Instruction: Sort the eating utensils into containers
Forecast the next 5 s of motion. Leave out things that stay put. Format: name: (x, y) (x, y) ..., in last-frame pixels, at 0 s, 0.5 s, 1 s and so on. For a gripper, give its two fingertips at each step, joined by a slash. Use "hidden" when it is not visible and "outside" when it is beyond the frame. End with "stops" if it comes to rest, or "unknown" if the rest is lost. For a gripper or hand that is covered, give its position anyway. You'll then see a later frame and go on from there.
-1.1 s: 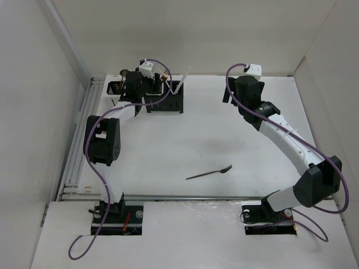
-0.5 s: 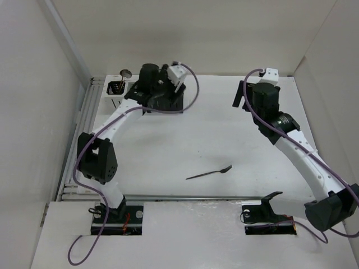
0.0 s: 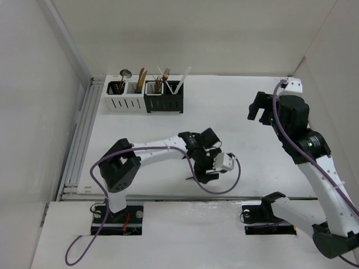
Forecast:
dark metal fork: (210, 172) (210, 172) (208, 170) (202, 160) (177, 75) (160, 57) (158, 74) (159, 81) stops
robot's left gripper: (209, 167)/(206, 183) (208, 165)/(210, 178) (207, 171)/(207, 176) (200, 161)/(201, 162) (179, 78)/(180, 80) (155, 63)/(157, 63) (157, 76)/(158, 76) (143, 76)/(161, 80) (98, 68)/(121, 60) (73, 115)/(97, 102) (71, 128)/(93, 113)
robot's right gripper: (251, 105)/(274, 108) (258, 114)/(281, 116) (257, 114)/(279, 116) (257, 111)/(280, 113) (243, 83)/(265, 85) (232, 78)/(252, 80) (230, 69)/(251, 72) (232, 71)/(253, 72) (243, 75)/(266, 76) (245, 87)/(268, 87) (243, 93)/(265, 93)

